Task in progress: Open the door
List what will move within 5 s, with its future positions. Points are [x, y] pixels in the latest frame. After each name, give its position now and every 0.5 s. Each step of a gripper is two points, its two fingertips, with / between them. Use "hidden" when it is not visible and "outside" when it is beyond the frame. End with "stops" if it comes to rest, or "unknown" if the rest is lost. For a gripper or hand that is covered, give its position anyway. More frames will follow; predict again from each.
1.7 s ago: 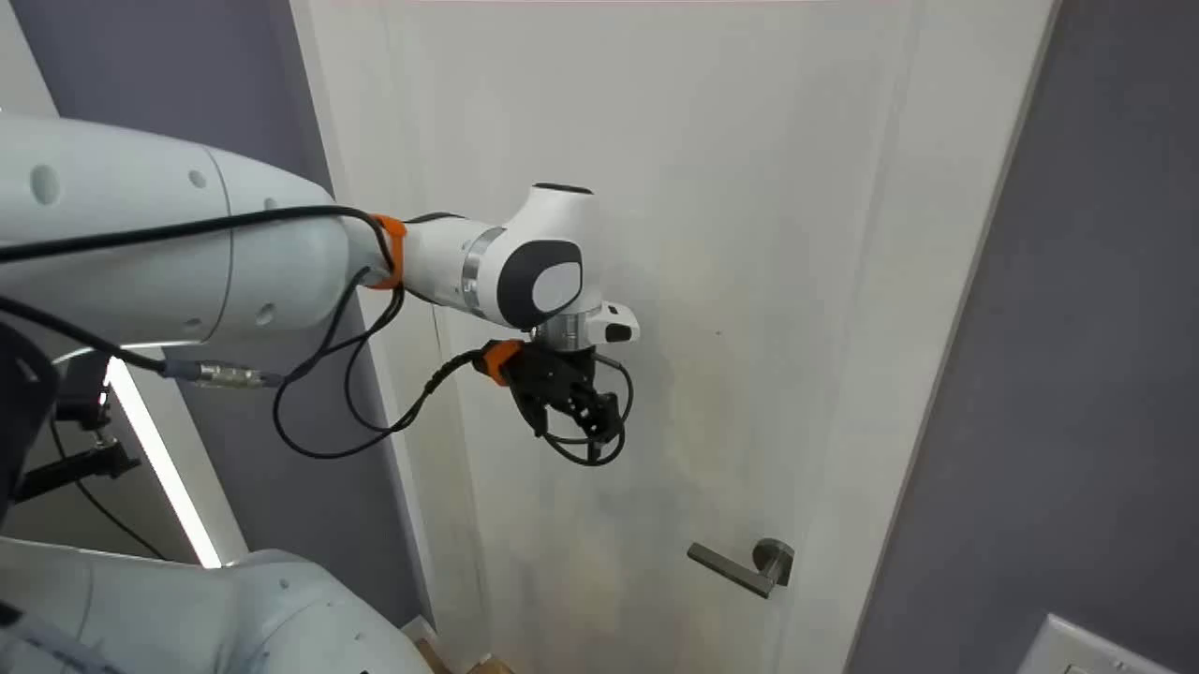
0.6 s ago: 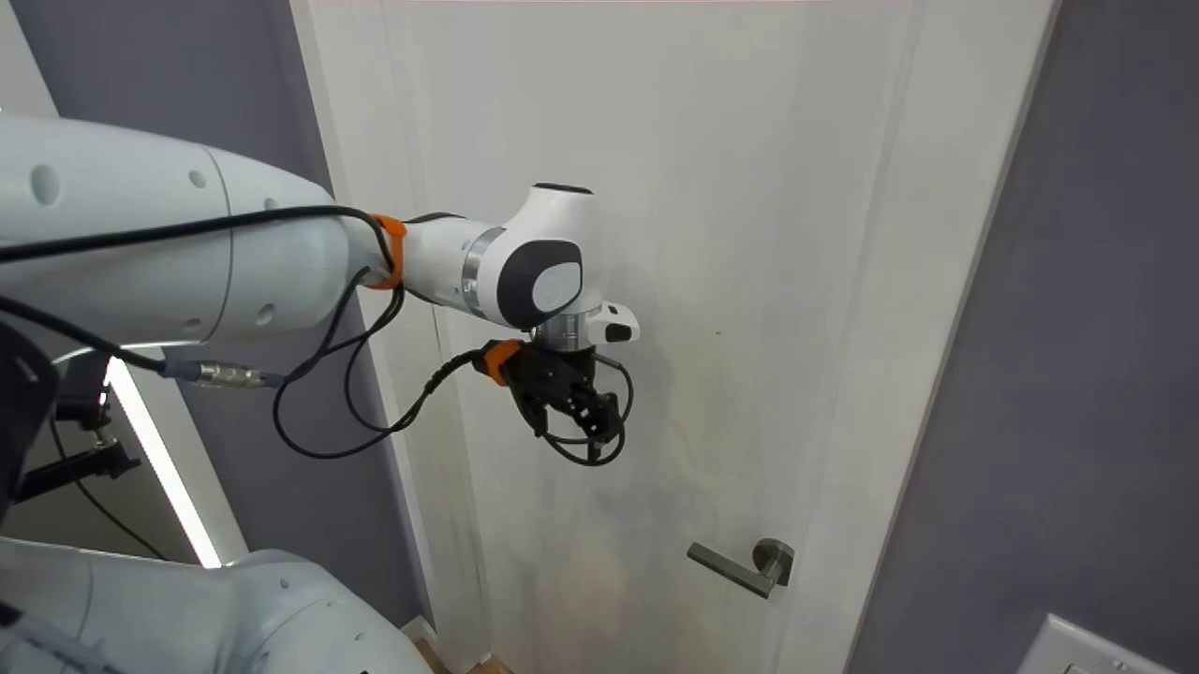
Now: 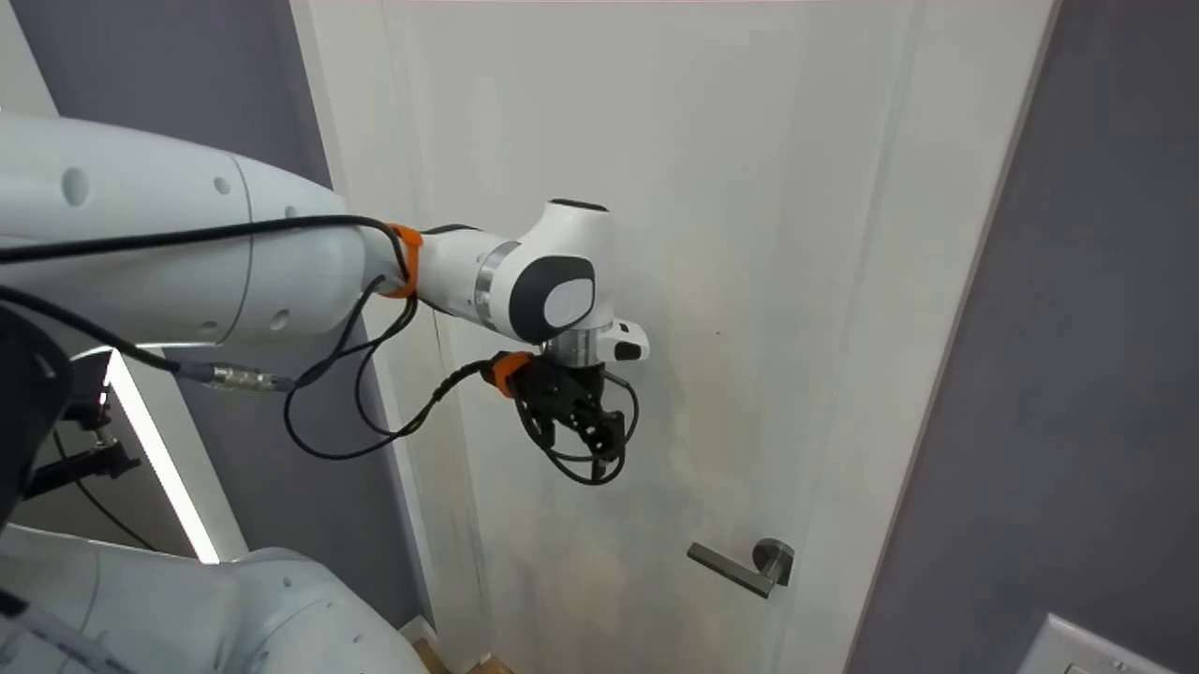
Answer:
gripper: [599, 476]/[553, 449] [625, 526]/[591, 487] [655, 555]/[634, 505] [674, 560]/[661, 506] [687, 577]/[678, 521] [709, 589]/[708, 531] [719, 589]/[721, 553] [724, 580]/[727, 559] [728, 573]/[731, 553] [742, 556]/[743, 536] [753, 540]/[752, 521]

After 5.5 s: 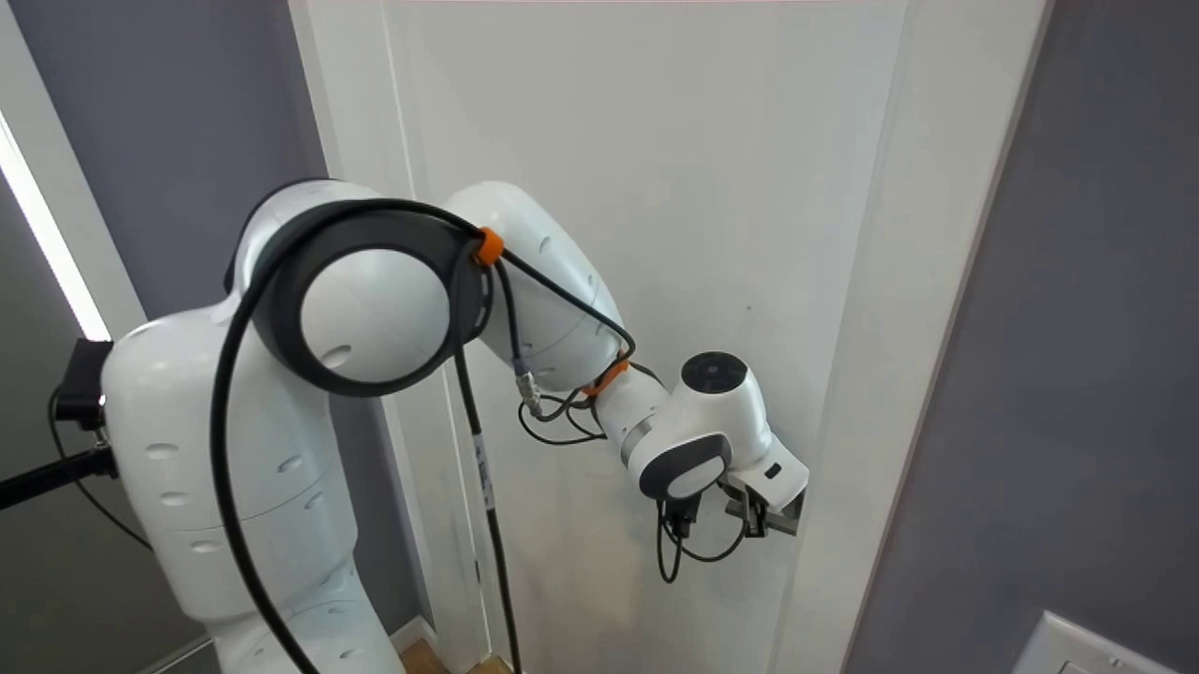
white door with metal lever handle: [658, 320] [660, 318] [661, 316] [662, 315] [667, 310] [669, 306] stops
gripper: [760, 529]/[758, 511] [764, 521]/[762, 503] [767, 516]/[764, 498] [757, 505]/[749, 477] [718, 414]/[695, 372] [715, 396]/[686, 355] [726, 431]/[695, 386] [730, 456]/[691, 410] [725, 473]/[679, 427] [718, 484]/[670, 437] [718, 484]/[670, 437]

